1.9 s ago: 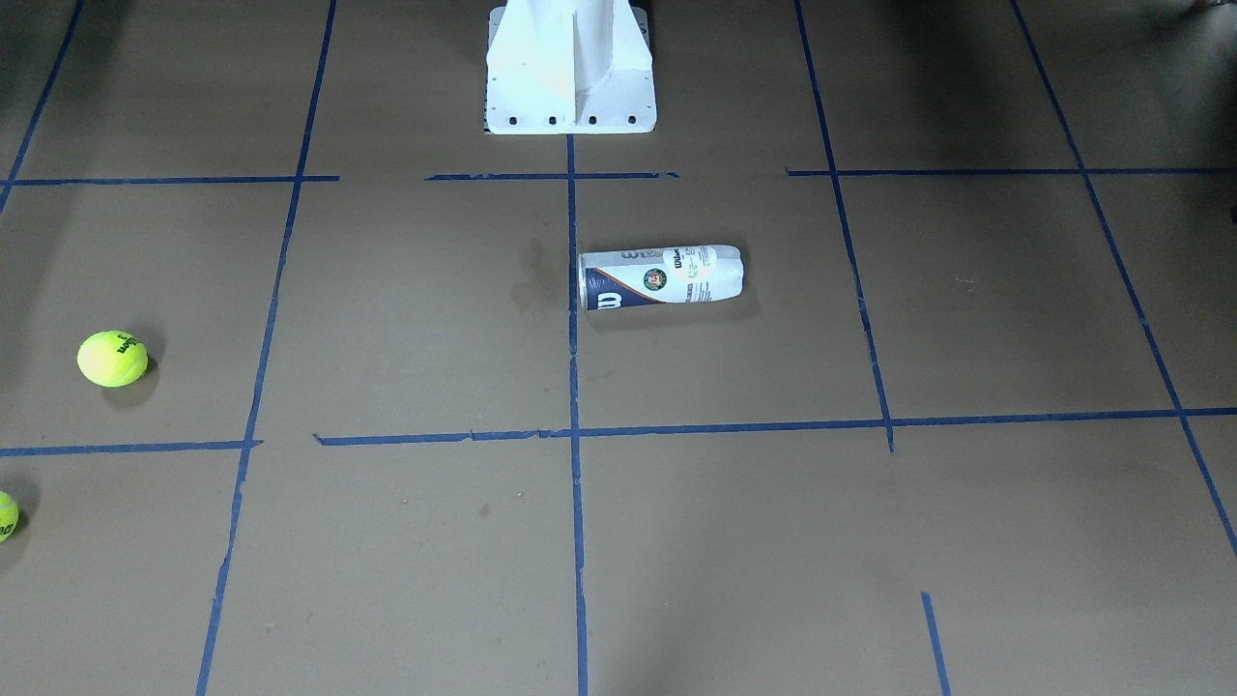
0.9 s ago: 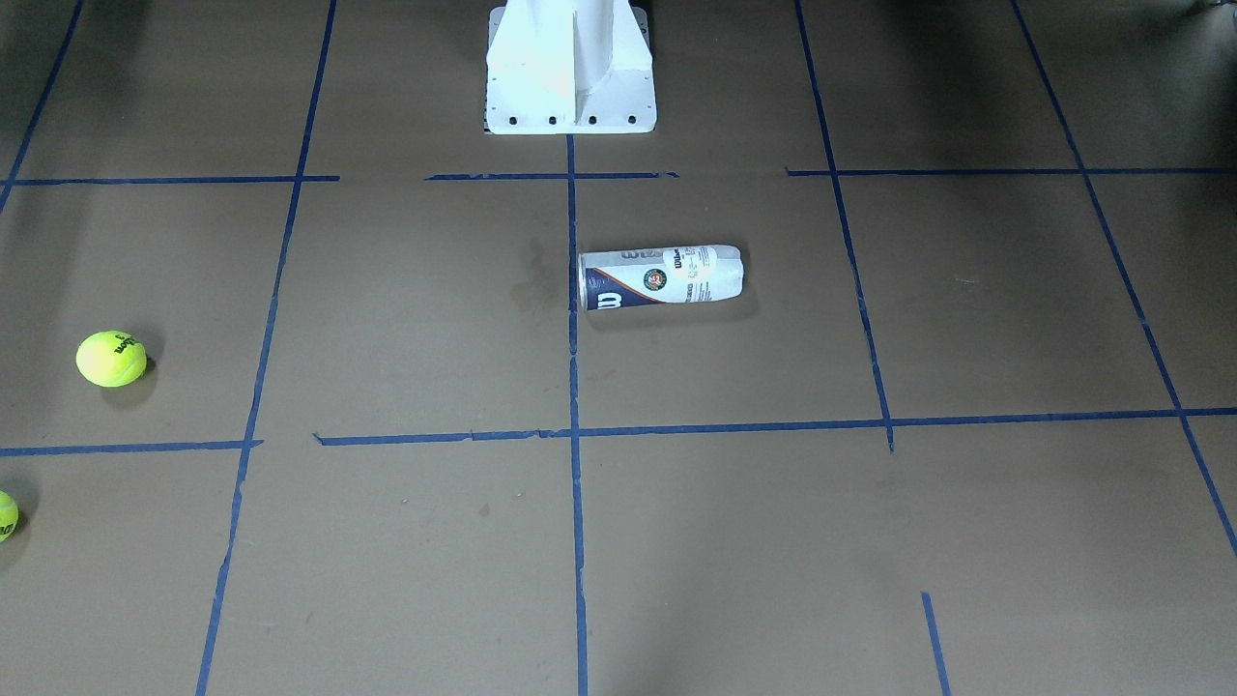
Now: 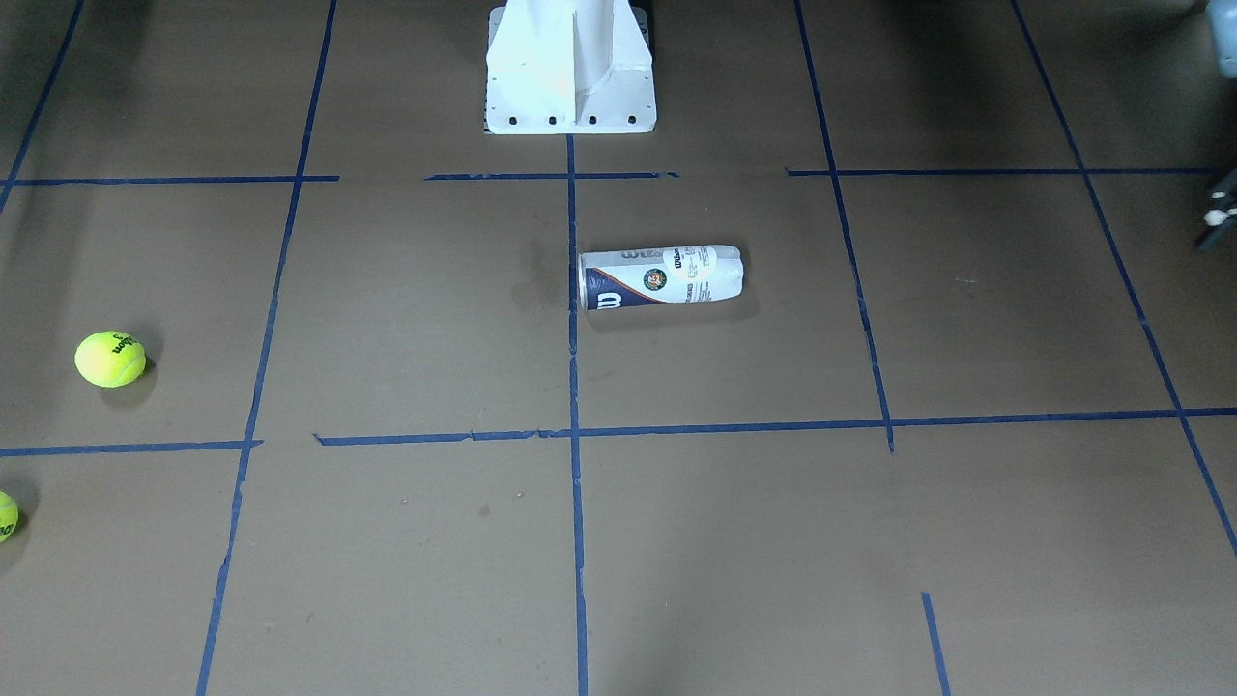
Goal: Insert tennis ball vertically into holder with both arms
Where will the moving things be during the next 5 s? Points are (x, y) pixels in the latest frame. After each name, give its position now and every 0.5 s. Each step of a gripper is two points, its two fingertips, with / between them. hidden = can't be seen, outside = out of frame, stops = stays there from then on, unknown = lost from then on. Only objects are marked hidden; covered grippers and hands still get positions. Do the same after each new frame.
robot's left gripper: (1198, 321)/(1106, 262) (953, 321)/(890, 250) (794, 272)/(745, 202) (704, 251)/(667, 190) (661, 249)/(641, 195) (624, 270)/(608, 218) (619, 281)/(603, 231) (612, 298)/(597, 251) (622, 306)/(606, 259) (618, 310)/(603, 264) (616, 313)/(602, 268)

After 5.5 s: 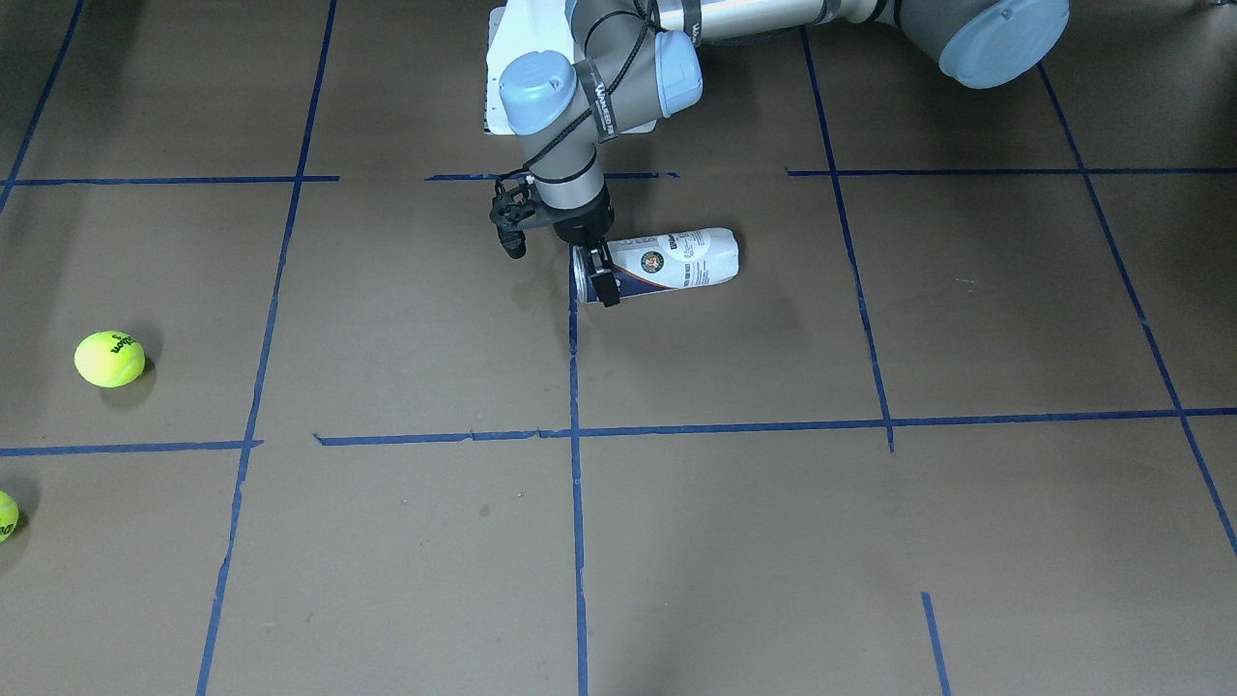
white tennis ball can: (657, 263) (607, 241) (557, 220) (519, 185) (512, 172) (579, 220) (581, 242) (584, 262) stops
robot's left gripper: (609, 307)/(598, 271) (565, 267)/(553, 228) (509, 249)/(491, 208) (461, 203)/(434, 154) (490, 169)/(461, 114) (573, 242)/(542, 191) (576, 271)/(546, 222) (576, 277)/(547, 229) (578, 284)/(548, 236) (584, 287)/(551, 235) (592, 290)/(555, 232)

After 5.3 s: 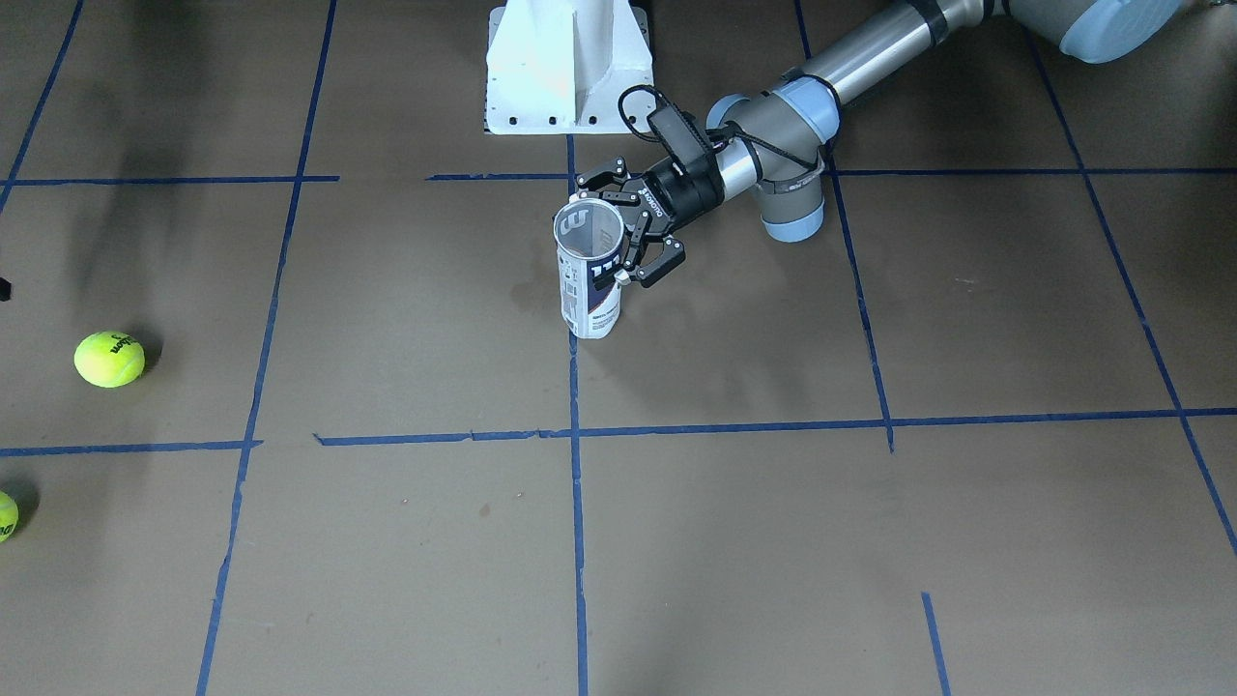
yellow tennis ball: (110, 360) (110, 360) (110, 360) (110, 360) (109, 360) (112, 358) (126, 348) (202, 318) (336, 267) (459, 221) (510, 210)
robot's right gripper: (1, 303)/outside (71, 323)/outside (105, 339)/(21, 367) (122, 352)/(42, 379) (132, 353)/(55, 378) (127, 358)/(57, 380) (133, 357)/(78, 376) (201, 333)/(142, 354) (364, 284)/(303, 304) (533, 200)/(470, 216) (603, 166)/(541, 178)

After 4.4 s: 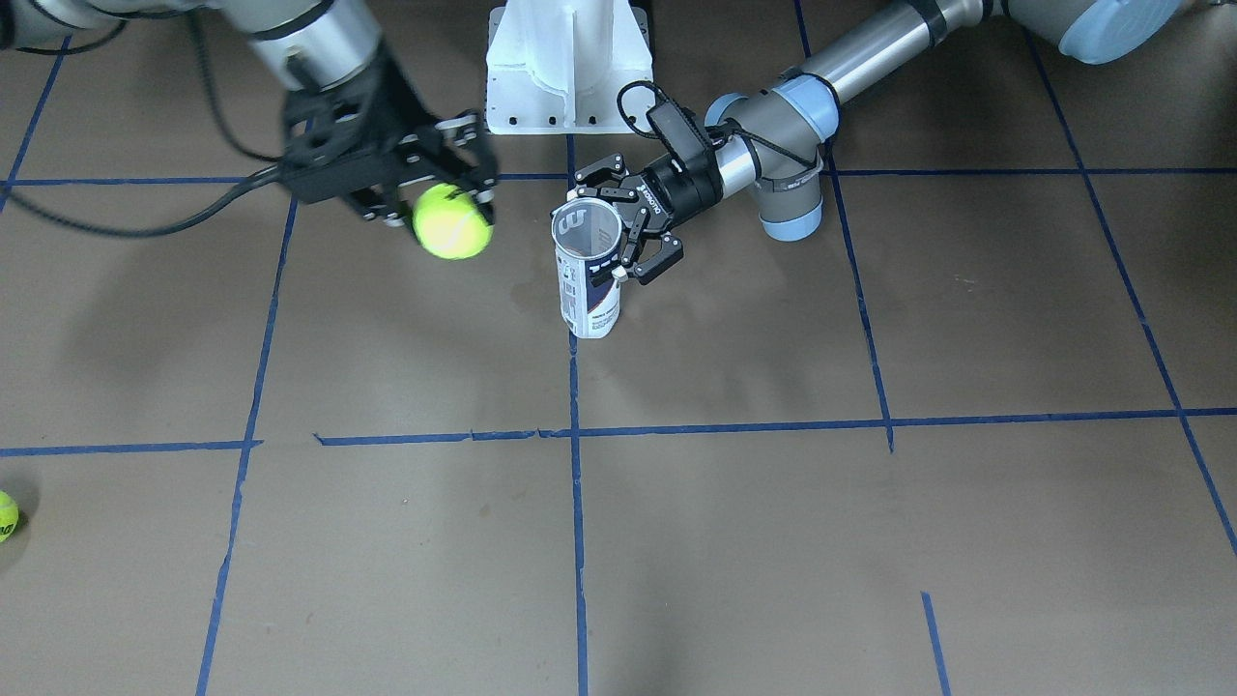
yellow tennis ball: (452, 222) (503, 212) (554, 201) (591, 193) hidden hidden hidden hidden hidden hidden hidden
robot's right gripper: (515, 208)/(452, 225) (599, 166)/(537, 178) (627, 183)/(565, 193) (625, 198)/(561, 207) (635, 191)/(549, 204) (620, 201)/(531, 215) (511, 252)/(417, 274) (299, 322)/(193, 357) (79, 391)/outside outside outside

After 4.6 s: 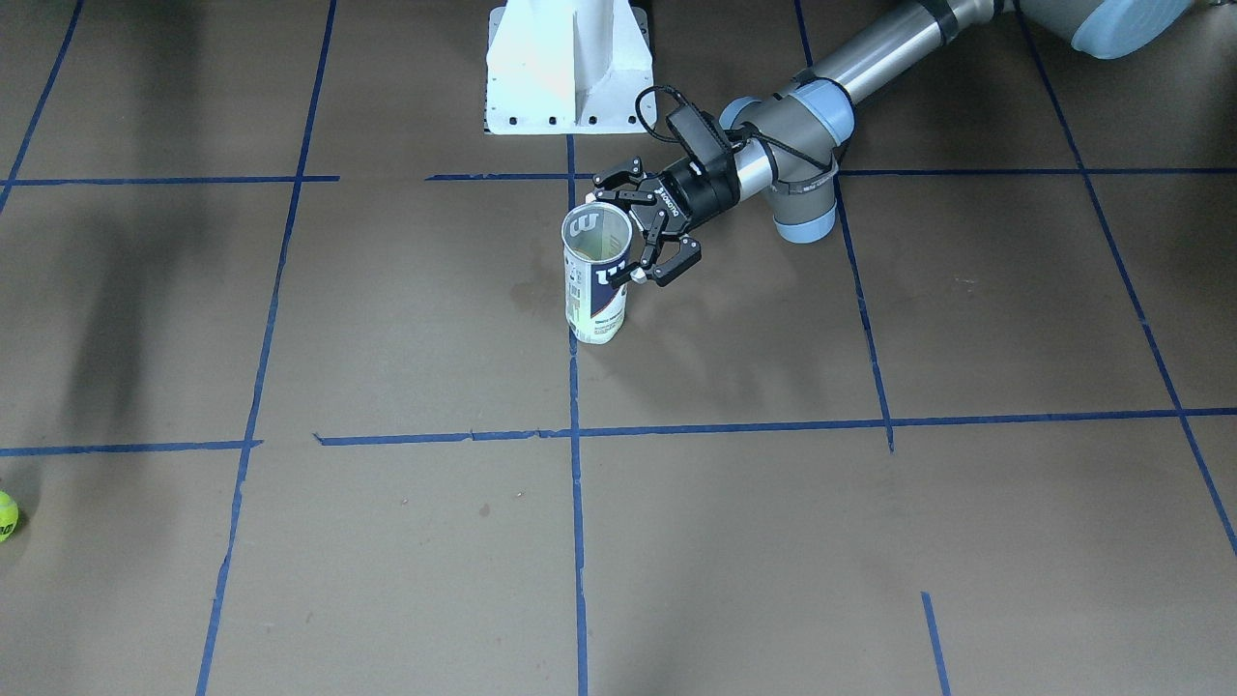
yellow tennis ball: (0, 516) (0, 516) (0, 516) (0, 516) (0, 516) (0, 516) (0, 516) (0, 516) (39, 503) (86, 488) (145, 459)
robot's right gripper: outside outside outside outside outside outside outside outside outside (15, 521)/outside (175, 452)/(108, 478)

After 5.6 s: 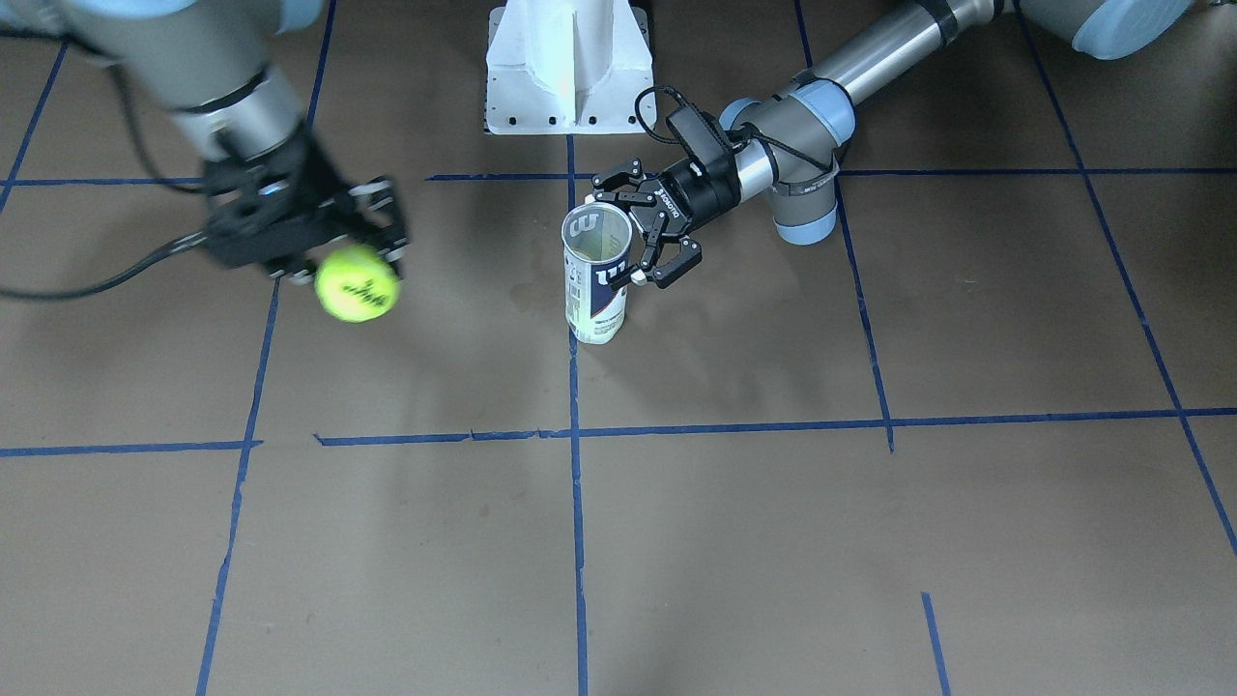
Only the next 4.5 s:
yellow tennis ball: (358, 282) (550, 173) (570, 181) (585, 193) (597, 209) (596, 241) (595, 267) stops
robot's left gripper: (607, 290)/(570, 232) (606, 290)/(569, 232) (606, 290)/(568, 232) (606, 289)/(569, 232) (607, 289)/(570, 232) (607, 289)/(570, 232) (608, 286)/(570, 228) (604, 265)/(564, 205) (613, 262)/(569, 199) (621, 265)/(576, 202)
robot's right gripper: (442, 254)/(379, 269) (586, 170)/(527, 179) (637, 165)/(577, 174) (635, 187)/(574, 195) (642, 183)/(559, 194) (643, 181)/(557, 192) (644, 176)/(557, 189) (635, 181)/(547, 197) (562, 213)/(469, 232) (372, 250)/(265, 280)

